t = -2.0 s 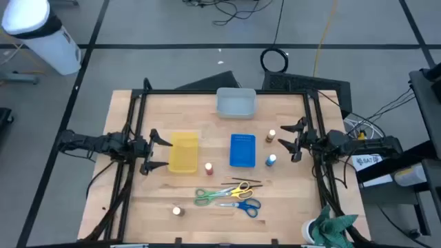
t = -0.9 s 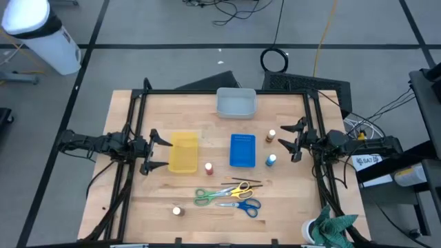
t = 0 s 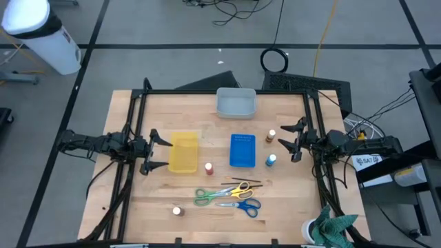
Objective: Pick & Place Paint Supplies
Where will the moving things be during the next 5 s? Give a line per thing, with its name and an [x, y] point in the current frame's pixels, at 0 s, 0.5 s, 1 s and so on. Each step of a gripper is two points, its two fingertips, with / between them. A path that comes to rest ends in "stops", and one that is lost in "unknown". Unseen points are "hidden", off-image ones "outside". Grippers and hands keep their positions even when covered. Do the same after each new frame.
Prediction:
robot's left gripper: [173, 146]/[169, 164] [173, 146]/[169, 164] [173, 146]/[169, 164] [173, 146]/[169, 164] [173, 146]/[169, 164] [173, 146]/[169, 164] [169, 139]/[168, 159] [162, 144]/[155, 165] [168, 138]/[162, 158] [194, 146]/[190, 167] [231, 170]/[229, 191]

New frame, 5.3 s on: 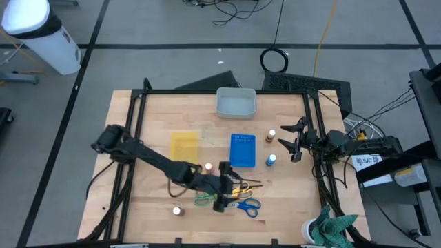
yellow scissors: [235, 192] [235, 192] [235, 192] [235, 191] [236, 190] [237, 189] [238, 189] [238, 189] [242, 176] [241, 137] [240, 105]
thin dark paintbrush: [244, 180] [244, 180] [244, 180] [244, 179] [244, 175] [244, 171] stops
thin dark paintbrush: [235, 183] [235, 183] [235, 183] [235, 182] [235, 178] [235, 174] stops
robot's left gripper: [242, 179]/[240, 199] [241, 183]/[241, 201] [235, 183]/[237, 201] [233, 184]/[235, 199] [234, 185]/[236, 195] [234, 185]/[236, 195] [235, 191]/[236, 196] [239, 187]/[240, 189] [239, 172]/[239, 174] [230, 133]/[230, 135] [243, 101]/[243, 103]

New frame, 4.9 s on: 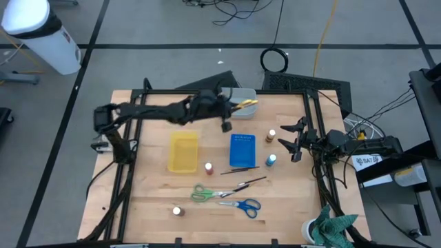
yellow scissors: [240, 106] [240, 102] [240, 97] [238, 105] stops
robot's left gripper: [240, 105]/[241, 106] [242, 96]/[242, 98] [238, 97]/[240, 99] [238, 89]/[243, 98] [231, 113]/[233, 126] [204, 128]/[205, 141] [204, 132]/[205, 144] stops
robot's right gripper: [277, 139]/[280, 128] [277, 139]/[280, 128] [277, 139]/[280, 128] [277, 139]/[280, 128] [277, 139]/[280, 128] [277, 139]/[280, 128] [292, 128]/[291, 119] [290, 133]/[290, 122] [258, 172]/[255, 160] [252, 191]/[249, 180] [252, 191]/[249, 182]

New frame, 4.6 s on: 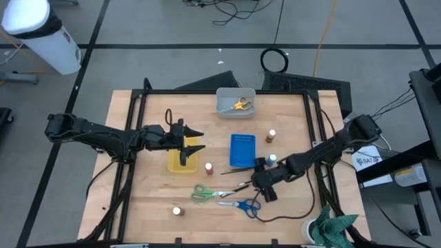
robot's left gripper: [205, 134]/[206, 146] [205, 134]/[206, 146] [208, 144]/[208, 155] [212, 150]/[213, 161] [214, 156]/[215, 168] [219, 163]/[219, 175] [219, 168]/[220, 180] [230, 182]/[229, 196] [231, 192]/[230, 205] [229, 193]/[228, 205] [229, 198]/[228, 205]
robot's right gripper: [253, 189]/[250, 178] [250, 189]/[248, 182] [246, 185]/[246, 185] [250, 187]/[250, 187] [251, 190]/[251, 190] [256, 198]/[256, 198] [257, 200]/[257, 200] [256, 197]/[256, 197] stops

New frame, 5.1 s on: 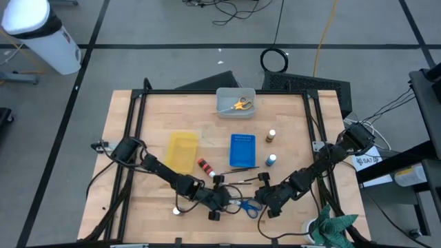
blue scissors: [245, 207] [244, 210] [242, 214] stops
thin brown paintbrush: [239, 199] [239, 201] [238, 202] [224, 181] [203, 164] [180, 155] [181, 155] [183, 156] [183, 156] hidden hidden
robot's left gripper: [229, 198]/[228, 205] [229, 201]/[229, 202] [230, 202]/[230, 202] [226, 182]/[226, 182] [192, 170]/[192, 171] [175, 161]/[175, 161] [170, 158]/[175, 160] [199, 157]/[203, 167] [209, 165]/[207, 176] [207, 162]/[206, 173] [216, 165]/[216, 171]

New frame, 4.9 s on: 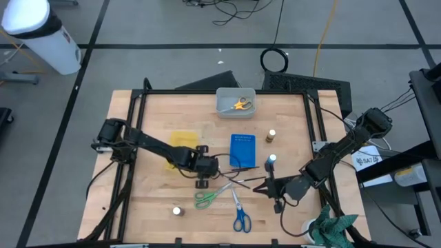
red paint bottle: hidden [237, 172] [237, 171] [238, 170] [240, 158] [241, 144] [239, 142] stops
robot's left gripper: [211, 165]/[211, 171] [240, 169]/[239, 175] [240, 168]/[240, 174] [240, 168]/[240, 174] [233, 153]/[234, 168] [227, 146]/[230, 165] [227, 146]/[229, 165] [226, 146]/[229, 165] [224, 155]/[226, 173] [228, 173]/[227, 182] [226, 176]/[226, 176]
robot's right gripper: [252, 190]/[252, 190] [248, 181]/[248, 179] [240, 176]/[241, 161] [238, 171]/[238, 165] [241, 159]/[242, 154] [240, 140]/[241, 136] [236, 139]/[238, 135] [234, 141]/[237, 133] [239, 160]/[240, 150] [246, 191]/[244, 183] [244, 193]/[244, 191]

